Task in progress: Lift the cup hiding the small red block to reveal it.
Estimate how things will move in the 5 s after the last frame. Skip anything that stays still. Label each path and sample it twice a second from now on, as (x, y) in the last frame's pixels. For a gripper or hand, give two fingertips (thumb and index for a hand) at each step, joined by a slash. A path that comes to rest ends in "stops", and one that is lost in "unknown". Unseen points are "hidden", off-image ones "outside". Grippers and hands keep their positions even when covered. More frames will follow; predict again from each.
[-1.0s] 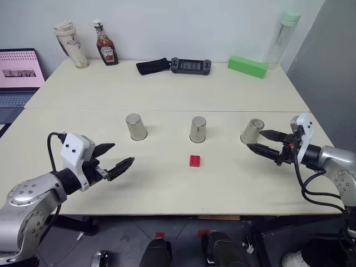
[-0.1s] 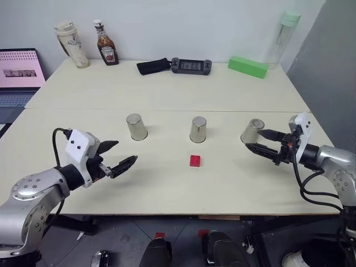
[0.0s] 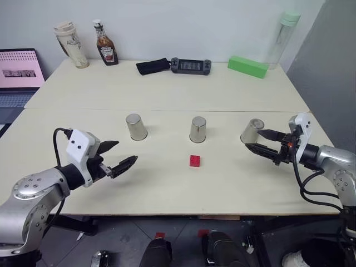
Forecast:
steel cup: (198, 130) (198, 130) (198, 130) (199, 129) (200, 127) (212, 123) (229, 127) (246, 131) (250, 132) (250, 132) (250, 129)
steel cup: (252, 132) (252, 132) (252, 132) (252, 132) (252, 132) (242, 131) (219, 129) (196, 127) (192, 127) stops
left gripper: (119, 142)/(138, 156) (105, 142)/(123, 159) (104, 137)/(123, 154) (106, 137)/(125, 154) (109, 138)/(127, 155) (112, 139)/(130, 156) (115, 139)/(133, 156) (118, 139)/(136, 156) (160, 135)/(175, 156) (196, 136)/(210, 156) (197, 135)/(211, 156)
right gripper: (257, 131)/(245, 144) (264, 129)/(253, 144) (262, 125)/(250, 139) (260, 125)/(249, 139) (258, 125)/(247, 140) (258, 125)/(247, 140) (259, 125)/(247, 139) (260, 124)/(247, 138) (263, 117)/(246, 126) (264, 111)/(245, 115) (262, 110)/(244, 114)
hand on the left: outside outside (219, 112)/(198, 105) (209, 129)/(187, 124) (209, 129)/(191, 128) (214, 122)/(198, 124) outside outside outside outside outside
hand on the right: outside outside outside outside (251, 120)/(240, 131) (261, 117)/(253, 127) (287, 107)/(285, 117) (313, 98)/(316, 106) outside outside outside

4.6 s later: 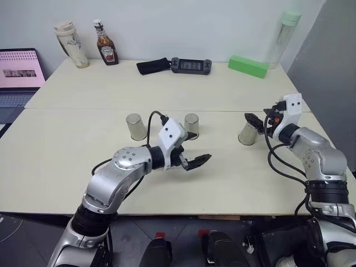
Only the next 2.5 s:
steel cup: (250, 132) (250, 128) (251, 123) (251, 118) (256, 132) (260, 146)
right gripper: (263, 110)/(244, 113) (262, 110)/(243, 114) (260, 111)/(243, 115) (259, 110)/(243, 114) (264, 123)/(247, 127) (269, 137)/(251, 141)

